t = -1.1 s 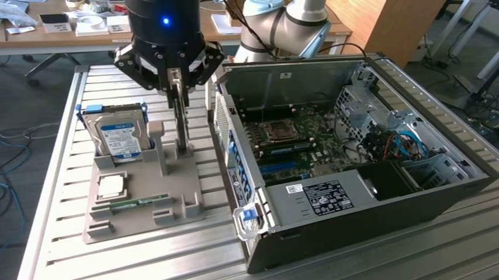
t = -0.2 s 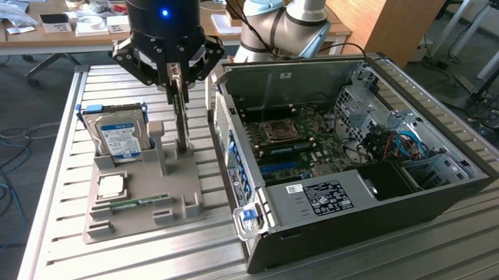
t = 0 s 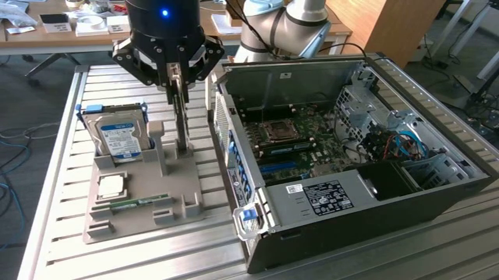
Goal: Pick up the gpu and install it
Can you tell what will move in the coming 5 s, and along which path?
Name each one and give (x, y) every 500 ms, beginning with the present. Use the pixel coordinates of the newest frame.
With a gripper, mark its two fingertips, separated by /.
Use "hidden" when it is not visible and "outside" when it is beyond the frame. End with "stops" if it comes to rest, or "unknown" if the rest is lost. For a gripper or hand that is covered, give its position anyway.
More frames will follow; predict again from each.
graphics card: (179, 106) (179, 105) (182, 104) (186, 102) (189, 100) (192, 97) (194, 95) (198, 93) (202, 92) (207, 91) (210, 90)
gripper: (184, 99)/(172, 100) (184, 99)/(172, 100) (187, 98)/(175, 100) (190, 97)/(179, 99) (193, 95)/(182, 96) (195, 92)/(184, 93) (197, 90)/(186, 91) (200, 88)/(189, 89) (203, 85)/(192, 86) (209, 83)/(198, 84) (213, 82)/(202, 83)

